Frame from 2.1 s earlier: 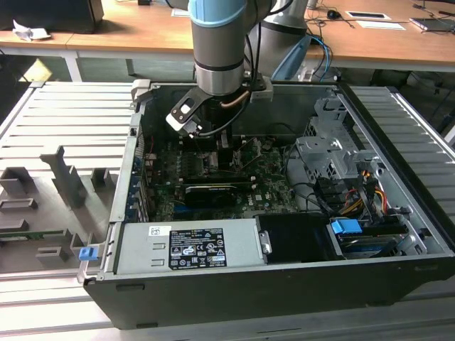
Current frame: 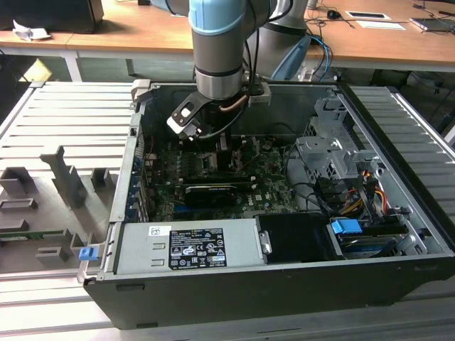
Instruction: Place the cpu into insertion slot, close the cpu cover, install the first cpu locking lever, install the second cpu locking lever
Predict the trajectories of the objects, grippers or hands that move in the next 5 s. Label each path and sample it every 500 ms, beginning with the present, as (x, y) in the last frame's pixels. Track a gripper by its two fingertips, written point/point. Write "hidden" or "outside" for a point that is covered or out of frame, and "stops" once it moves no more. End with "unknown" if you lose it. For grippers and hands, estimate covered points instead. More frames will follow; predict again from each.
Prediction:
gripper: (223, 172)/(221, 157) (223, 172)/(221, 157) (222, 172)/(221, 158) (222, 172)/(221, 158) (222, 173)/(221, 158) (223, 173)/(221, 157) (223, 172)/(221, 155) (223, 169)/(221, 155) (222, 165)/(222, 160) (222, 162)/(222, 161) (223, 161)/(223, 160)

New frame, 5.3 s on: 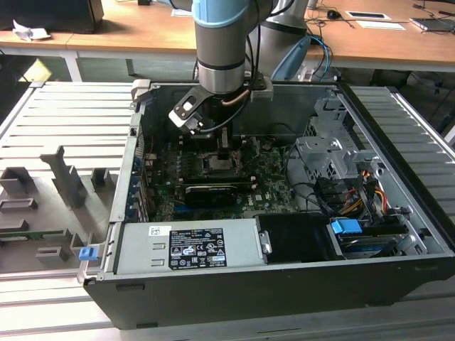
gripper: (223, 161)/(223, 161) (224, 159)/(224, 159) (224, 155)/(224, 155) (224, 154)/(224, 154) (224, 153)/(224, 153) (224, 152)/(224, 151) (224, 150)/(224, 150) (224, 149)/(224, 149) (225, 148)/(225, 147) (225, 145)/(225, 145) (225, 142)/(225, 142)

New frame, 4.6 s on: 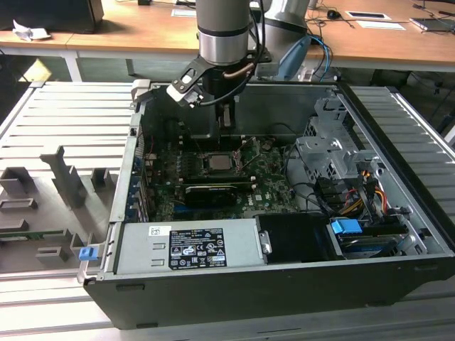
gripper: (225, 144)/(225, 144) (225, 141)/(225, 141) (228, 141)/(227, 141) (234, 141)/(234, 140) (237, 141)/(237, 140) (239, 141)/(239, 140) (240, 141)/(240, 140) stops

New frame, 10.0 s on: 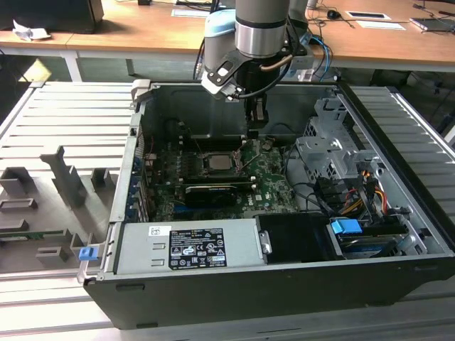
gripper: (252, 140)/(252, 140) (254, 140)/(254, 140) (255, 140)/(255, 140) (256, 140)/(256, 139) (257, 140)/(257, 139) (259, 140)/(259, 139) (263, 140)/(263, 139) (266, 140)/(265, 140) (269, 143)/(269, 142) (268, 146)/(268, 146) (268, 149)/(268, 148)

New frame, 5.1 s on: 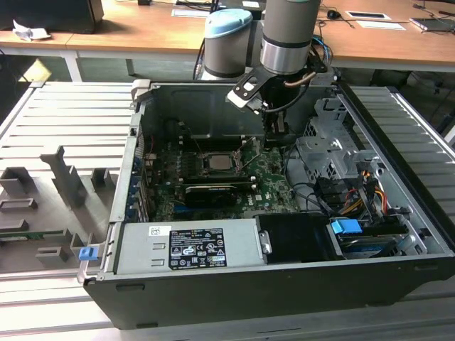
gripper: (267, 149)/(267, 149) (264, 149)/(264, 149) (260, 150)/(260, 149) (258, 150)/(258, 150) (257, 150)/(257, 150) (257, 150)/(257, 150) stops

